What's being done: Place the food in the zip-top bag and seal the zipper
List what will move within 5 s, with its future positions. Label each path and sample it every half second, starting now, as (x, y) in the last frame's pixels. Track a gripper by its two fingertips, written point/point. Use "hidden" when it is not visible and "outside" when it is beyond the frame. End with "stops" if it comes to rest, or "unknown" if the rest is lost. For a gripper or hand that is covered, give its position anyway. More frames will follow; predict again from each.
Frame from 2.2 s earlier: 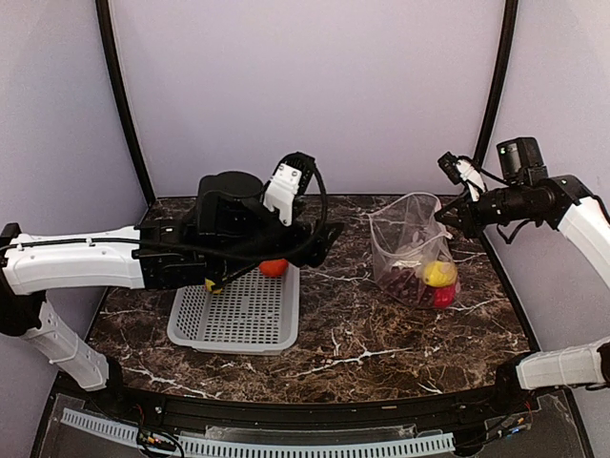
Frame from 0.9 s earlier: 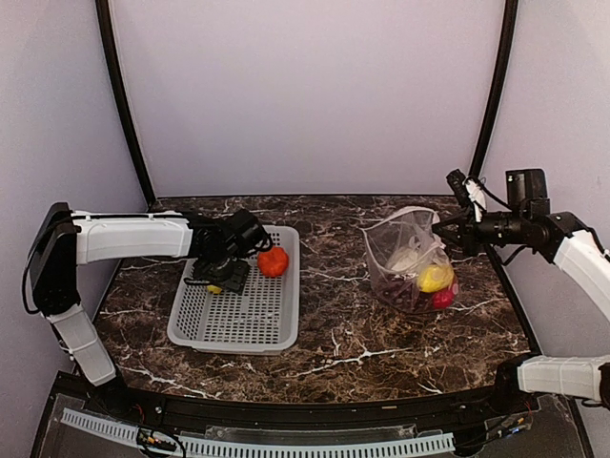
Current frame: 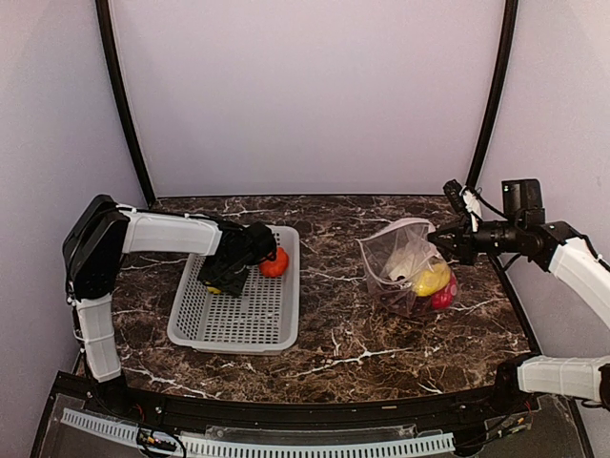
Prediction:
clear zip-top bag: (406, 268) (407, 266) (411, 259) (418, 255) (421, 256) (421, 259) (420, 261) (422, 262) (421, 261) (415, 264) (412, 267)
yellow toy corn: (217, 277) (218, 278) hidden (358, 237) (402, 241) (412, 253) (413, 238) (427, 263) stops
yellow toy lemon: (431, 280) (432, 279) (436, 276) (441, 274) (442, 273) (442, 274) (441, 278) (442, 280) (442, 281) (439, 284) (436, 286)
robot's left gripper: (208, 278)/(229, 287) (210, 277)/(224, 284) (239, 257)/(256, 264) (337, 255)/(352, 262) (395, 256)/(408, 260) (402, 273)/(416, 273) (403, 252)/(416, 245) (411, 252)/(433, 237) (398, 239)/(429, 231) (339, 207)/(378, 228) (217, 210)/(255, 231)
robot's right gripper: (430, 237)/(430, 237) (431, 238)/(431, 238) (437, 220)/(437, 220) (449, 223)/(449, 223) (451, 227)/(451, 226) (449, 229)/(449, 229) (448, 235)/(449, 234) (447, 234)/(448, 234) (447, 232)/(447, 231) (440, 234)/(440, 233) (434, 236)/(434, 236)

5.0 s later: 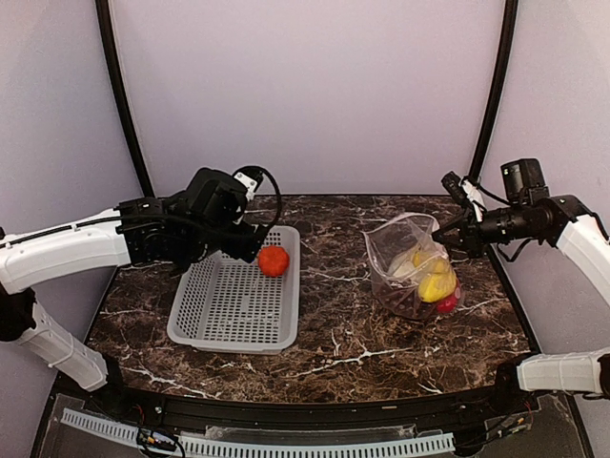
yellow toy corn: (430, 263) (425, 266) (425, 267) (425, 268) (425, 268) (427, 267) (431, 267) (430, 273) (430, 279) stops
orange toy pumpkin: (274, 260) (274, 260) (274, 260) (275, 260) (272, 252) (284, 233) (331, 224) (365, 230) (399, 236) (401, 270) (402, 277)
yellow toy lemon: (437, 286) (435, 290) (434, 291) (434, 292) (434, 292) (435, 291) (437, 290) (434, 296) (432, 302) stops
red toy pepper: (447, 301) (447, 300) (447, 300) (447, 300) (447, 300) (447, 300) (445, 305) (441, 315) (436, 325) stops
purple toy grapes: (408, 298) (405, 301) (405, 301) (404, 301) (404, 301) (405, 300) (405, 300) (401, 305) (397, 309) stops
white toy cauliflower: (406, 268) (404, 270) (404, 271) (403, 271) (403, 271) (404, 270) (404, 270) (400, 277) (396, 283) hidden hidden
robot's left gripper: (222, 208)/(261, 231) (223, 250)/(255, 260) (251, 252)/(281, 254) (259, 257)/(288, 253) (266, 258)/(287, 254) (262, 227)/(284, 224) (324, 201)/(347, 208) (386, 212)/(411, 229) (393, 223)/(418, 242) (392, 222)/(426, 248) (363, 213)/(398, 251)
robot's right gripper: (434, 236)/(434, 236) (437, 247)/(437, 247) (436, 251)/(436, 250) (437, 251)/(437, 251) (437, 251)/(437, 251) (437, 252)/(437, 251) (442, 236)/(442, 236) (438, 233)/(438, 232) stops

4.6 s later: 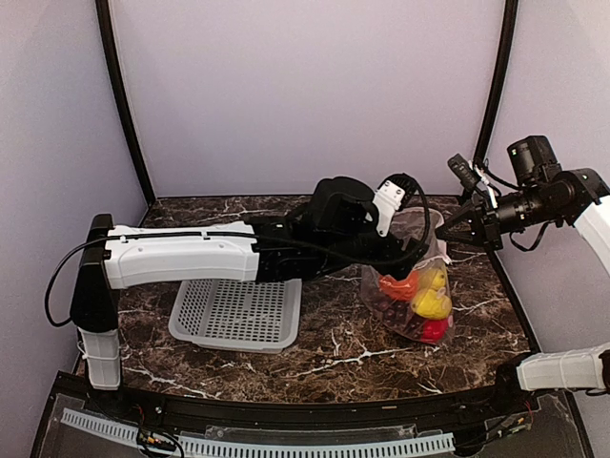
clear zip-top bag: (408, 278) (407, 275) (399, 287) (391, 302) (383, 310) (368, 293) (327, 277) (325, 278) (324, 279) (324, 278) (330, 274)
yellow toy corn: (430, 281) (432, 279) (427, 291) (417, 298) (406, 303) (400, 296) (348, 291) (345, 292) (342, 293) (343, 293) (351, 287)
orange toy pumpkin: (398, 282) (403, 275) (395, 284) (386, 294) (376, 303) (374, 285) (334, 270) (327, 271) (324, 271) (324, 271) (328, 266)
grey perforated basket: (240, 288) (240, 288) (240, 288) (240, 288) (240, 288) (238, 288) (228, 286) stops
yellow toy lemon: (431, 303) (433, 302) (427, 313) (416, 326) (403, 334) (392, 323) (329, 309) (328, 309) (327, 309) (328, 308) (338, 302)
red toy pepper: (435, 327) (437, 326) (434, 332) (430, 337) (427, 336) (408, 338) (340, 334) (341, 333) (342, 333) (343, 332) (349, 327)
purple toy grapes: (396, 311) (399, 312) (392, 319) (381, 326) (369, 330) (363, 317) (319, 304) (318, 305) (317, 305) (318, 305) (325, 301)
robot's left gripper: (391, 222)/(426, 248) (334, 195)/(371, 235) (337, 219)/(363, 266) (356, 220)/(371, 252) (375, 263)/(376, 266) (361, 221)/(361, 221) (348, 215)/(348, 215) (331, 213)/(331, 213) (328, 211)/(328, 211) (323, 210)/(323, 210) (320, 211)/(320, 211)
robot's right gripper: (437, 234)/(437, 233) (437, 236)/(437, 235) (424, 258)/(423, 256) (425, 267)/(425, 265) (424, 271)/(424, 270) (418, 284)/(416, 276) (400, 271)/(399, 254) (334, 280)/(336, 258) (322, 264)/(326, 251) (317, 262)/(320, 252) (307, 253)/(308, 252)

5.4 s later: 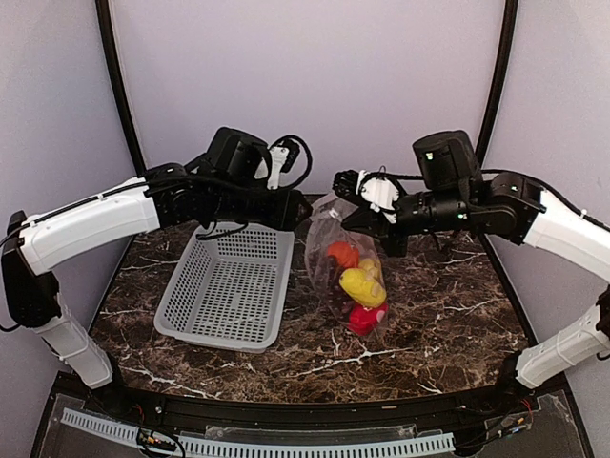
clear zip-top bag: (347, 265) (359, 269) (365, 281) (368, 283) (371, 277) (372, 273) (369, 274) (363, 278) stops
yellow toy corn: (369, 271) (379, 279) (382, 283) (385, 283) (384, 277) (383, 274) (380, 275) (376, 279) (372, 283) stops
orange toy pumpkin: (342, 256) (350, 266) (350, 277) (352, 281) (350, 279) (349, 278) (347, 283) (343, 292) (340, 299) stops
yellow toy lemon: (362, 287) (380, 298) (391, 303) (395, 303) (398, 294) (399, 289) stops
red toy pepper: (366, 317) (381, 326) (395, 330) (399, 330) (403, 321) (405, 317) (406, 316) stops
purple toy grapes: (341, 290) (350, 297) (354, 305) (358, 307) (361, 304) (362, 301) (363, 304) (365, 311) stops
white toy cauliflower: hidden hidden hidden hidden (360, 315) (360, 314) (360, 317) (359, 324) stops
robot's left gripper: (293, 207)/(311, 212) (295, 206)/(311, 232) (359, 223)/(366, 254) (368, 264)/(368, 265) (375, 251)/(375, 251) (375, 249)/(375, 249) (361, 230)/(372, 248) (344, 148)/(366, 179) (369, 201)/(382, 224) (373, 203)/(377, 218) (379, 216)/(381, 225)
robot's right gripper: (343, 226)/(343, 225) (382, 242)/(382, 241) (394, 256)/(393, 256) (398, 251)/(397, 249) (394, 225)/(395, 218) (395, 227)/(396, 219) (397, 222)/(397, 221) (383, 213)/(383, 213) (383, 223)/(383, 223) stops

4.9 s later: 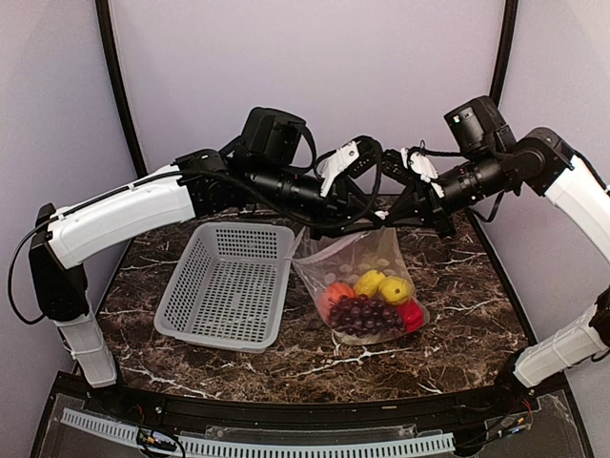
clear zip-top bag: (359, 281) (363, 274) (378, 255) (394, 250) (402, 249) (401, 251) (402, 268) (397, 279) (394, 272) (382, 266) (376, 261)
yellow toy corn: (370, 283) (371, 279) (380, 259) (395, 254) (404, 252) (403, 253) (404, 270) (403, 282) (399, 278) (391, 275) (385, 270)
orange toy pumpkin: (337, 299) (339, 294) (349, 278) (368, 273) (379, 271) (378, 272) (374, 273) (371, 270) (368, 265) (362, 260) (356, 256)
yellow toy lemon: (395, 290) (397, 285) (408, 261) (424, 254) (432, 252) (431, 256) (425, 286) (415, 311) (410, 307) (396, 303) (391, 297)
red toy pepper: (409, 315) (411, 311) (420, 286) (432, 279) (438, 277) (437, 280) (423, 307) (410, 329) (405, 327) (395, 323) (388, 318)
purple toy grapes: (365, 316) (366, 310) (383, 288) (401, 280) (411, 277) (409, 280) (394, 293) (378, 300) (374, 296) (364, 289) (357, 285)
white toy cauliflower: (357, 328) (358, 326) (367, 307) (382, 301) (391, 299) (389, 299) (378, 302) (369, 302) (365, 299) (361, 295) (357, 293)
robot's left gripper: (379, 214)/(381, 225) (378, 216)/(379, 219) (364, 210)/(365, 212) (342, 228)/(343, 231) (337, 235)/(338, 237) (334, 236)/(335, 238) (346, 230)/(347, 232) (346, 221)/(348, 223) (343, 210)/(345, 212) (338, 201)/(340, 202) (330, 197)/(332, 198)
robot's right gripper: (384, 223)/(384, 222) (386, 223)/(386, 222) (417, 188)/(417, 188) (451, 183)/(451, 183) (452, 185)/(452, 185) (452, 188)/(455, 177) (401, 235)/(397, 206) (384, 260)/(379, 232) (367, 241)/(372, 218) (361, 245)/(369, 219) (369, 218)/(370, 217)

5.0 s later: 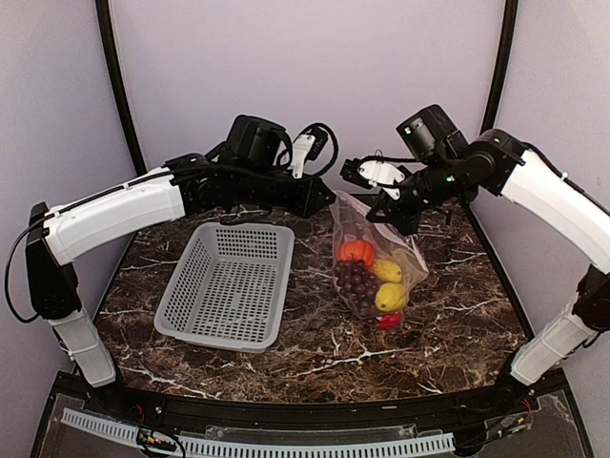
yellow toy corn: (385, 270) (383, 277) (381, 279) (381, 274) (371, 270) (365, 268) (367, 269) (365, 271) stops
orange toy pumpkin: (356, 256) (351, 266) (348, 270) (347, 267) (337, 263) (331, 262) (333, 265) (331, 271) stops
red toy pepper: (388, 318) (389, 325) (390, 327) (390, 320) (380, 316) (375, 312) stops
purple toy grapes: (357, 285) (358, 295) (359, 300) (361, 295) (352, 291) (348, 290) (353, 293) (351, 297) stops
white toy cauliflower: (356, 293) (348, 298) (342, 301) (340, 298) (328, 294) (321, 293) (322, 295) (321, 299) stops
robot's left gripper: (330, 197)/(332, 198) (311, 206)/(329, 225) (334, 213)/(339, 223) (337, 217)/(337, 217) (338, 207)/(338, 207) (337, 209)/(337, 209) (336, 214)/(337, 216) stops
robot's right gripper: (369, 218)/(370, 217) (378, 220)/(378, 220) (376, 229)/(376, 228) (379, 225)/(379, 221) (356, 238)/(358, 212) (359, 215)/(360, 212) (368, 221)/(368, 221) (363, 222)/(363, 211) (345, 219)/(345, 208) (342, 213)/(342, 211) (343, 213)/(343, 211)

